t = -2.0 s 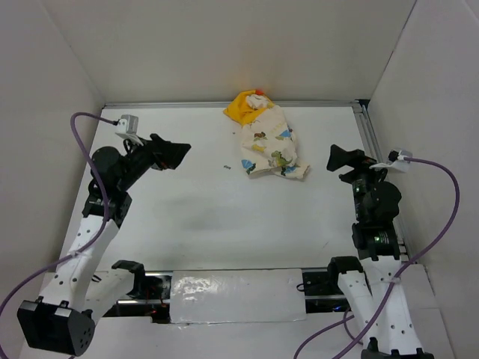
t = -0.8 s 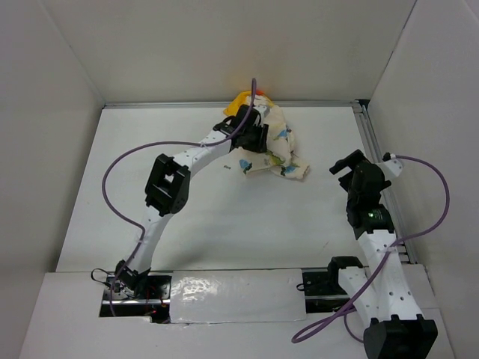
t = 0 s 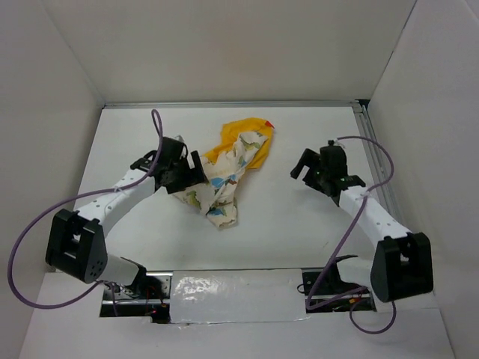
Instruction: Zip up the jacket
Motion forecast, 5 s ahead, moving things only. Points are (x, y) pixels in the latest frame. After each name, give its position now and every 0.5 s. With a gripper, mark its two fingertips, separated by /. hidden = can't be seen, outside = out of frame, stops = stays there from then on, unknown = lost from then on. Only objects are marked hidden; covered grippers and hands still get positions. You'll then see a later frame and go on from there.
dinosaur-print jacket with yellow hood: (223, 171) (223, 171) (226, 173) (264, 179) (285, 169) (272, 166) (271, 166) (269, 163) (270, 162) (270, 180) (273, 182)
robot's left gripper: (185, 187)/(207, 180) (205, 180)/(230, 181) (215, 192)/(215, 192) (264, 194)/(264, 194) (224, 160)/(234, 162) (203, 168)/(223, 165) (205, 187)/(228, 188) (214, 184)/(214, 184) (220, 205)/(220, 205) (209, 232)/(227, 231) (205, 217)/(224, 216)
robot's right gripper: (292, 173)/(312, 184) (261, 150)/(281, 160) (255, 151)/(255, 151) (302, 126)/(302, 126) (298, 114)/(302, 115) (281, 154)/(307, 159) (293, 202)/(315, 214) (307, 185)/(307, 185) (326, 114)/(326, 114) (313, 144)/(315, 144) (249, 188)/(266, 183)

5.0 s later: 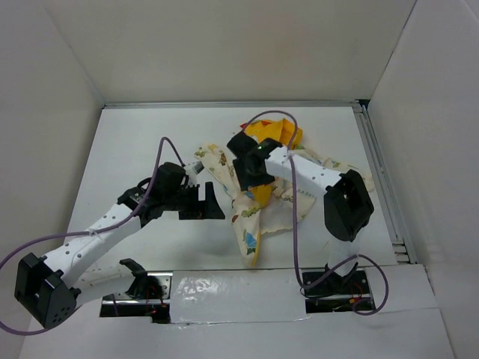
dinosaur-print jacket with yellow hood: (273, 182) (273, 182) (273, 181) (275, 180) (273, 180) (278, 160) (279, 174) (274, 176) stops
robot's left gripper: (205, 217)/(224, 216) (211, 229)/(229, 229) (243, 214)/(259, 215) (247, 217)/(247, 217) (246, 222)/(246, 222) (257, 172)/(257, 172) (230, 204)/(239, 202) (211, 220)/(224, 221) (212, 227)/(225, 228) (217, 235)/(231, 237) (222, 235)/(236, 239)
robot's right gripper: (249, 188)/(265, 184) (268, 188)/(287, 189) (281, 175)/(281, 175) (315, 192)/(315, 192) (315, 216)/(315, 216) (315, 155)/(315, 155) (323, 173)/(323, 173) (265, 193)/(271, 191) (266, 196)/(286, 195) (272, 201)/(290, 204) (276, 200)/(283, 202)

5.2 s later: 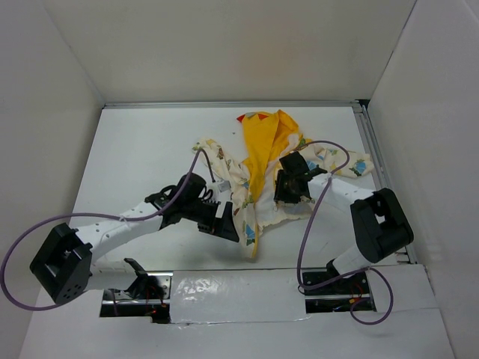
robot's left gripper: (224, 235)/(239, 239) (229, 233)/(244, 237) (230, 235)/(246, 240) (232, 237)/(248, 242) (232, 237)/(248, 242) (230, 237)/(247, 242) (228, 238)/(246, 243) (229, 247)/(242, 251) (238, 249)/(238, 249) (261, 208)/(261, 208) (265, 181)/(265, 181)
robot's right gripper: (275, 199)/(283, 201) (272, 199)/(281, 200) (277, 196)/(278, 197) (275, 205)/(283, 206) (273, 203)/(283, 205) (275, 200)/(276, 200) (282, 192)/(282, 192) (281, 199)/(281, 199) (281, 201)/(281, 201) (279, 198)/(279, 198) (279, 196)/(279, 196)

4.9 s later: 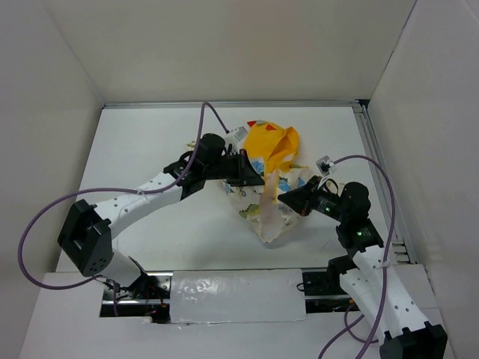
dinosaur-print jacket with yellow hood: (271, 178) (273, 178) (274, 179) (274, 182) (272, 186) stops
robot's left gripper: (264, 182)/(264, 182) (272, 183)/(272, 183) (271, 193)/(271, 193) (265, 189)/(265, 189) (270, 170)/(270, 170) (272, 171)/(272, 171) (273, 174)/(273, 174) (274, 175)/(274, 175) (275, 176)/(275, 176) (273, 181)/(274, 181) (268, 196)/(275, 199)
robot's right gripper: (279, 195)/(279, 195) (278, 190)/(278, 189) (281, 181)/(281, 181) (288, 178)/(288, 178) (286, 181)/(286, 181) (283, 182)/(283, 182) (282, 183)/(282, 183) (282, 181)/(283, 181) stops

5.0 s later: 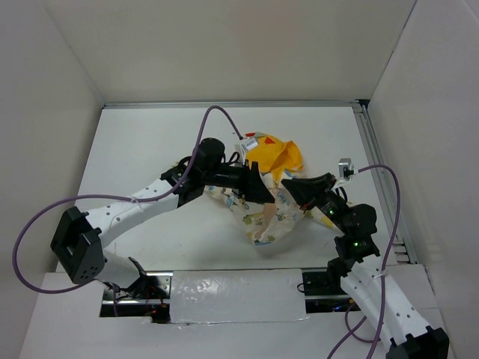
robot's left gripper: (268, 196)/(275, 200) (264, 189)/(272, 191) (268, 190)/(272, 191) (271, 190)/(271, 190) (269, 189)/(269, 189) (269, 187)/(269, 187) (269, 187)/(269, 187) (269, 187)/(269, 187) (269, 187)/(269, 187) (270, 190)/(270, 190) (270, 192)/(270, 192)
robot's right gripper: (283, 178)/(283, 178) (281, 180)/(282, 179) (279, 180)/(279, 180) (279, 179)/(280, 179) (273, 189)/(281, 183) (271, 196)/(278, 191) (270, 190)/(273, 189) (271, 189)/(272, 188) (270, 189)/(271, 189) (272, 192)/(272, 192) (273, 196)/(273, 196)

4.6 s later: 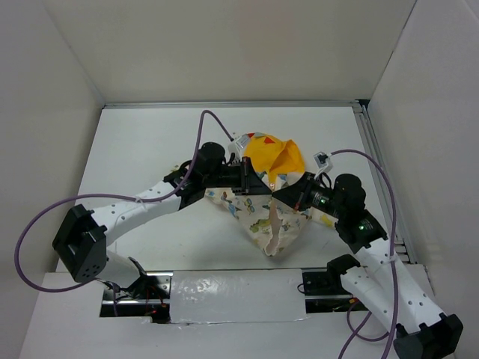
dinosaur-print jacket with yellow hood: (269, 192) (268, 194) (266, 196) (266, 199) (266, 200) (265, 201) (264, 203) (261, 210) stops
robot's left gripper: (270, 190)/(270, 190) (270, 193)/(270, 193) (264, 198)/(265, 198) (261, 206)/(261, 206) (263, 207)/(263, 207) (261, 218)/(261, 218) (248, 237)/(248, 237) (227, 275)/(227, 275) (233, 260)/(233, 260) (240, 242)/(240, 242) (240, 241)/(240, 241)
robot's right gripper: (273, 193)/(273, 193) (272, 197)/(272, 197) (265, 195)/(265, 195) (267, 199)/(267, 199) (269, 198)/(269, 198) (266, 193)/(266, 193) (262, 196)/(262, 196) (282, 130)/(282, 130) (265, 174)/(269, 175) (245, 218)/(256, 209) (241, 226)/(252, 216)

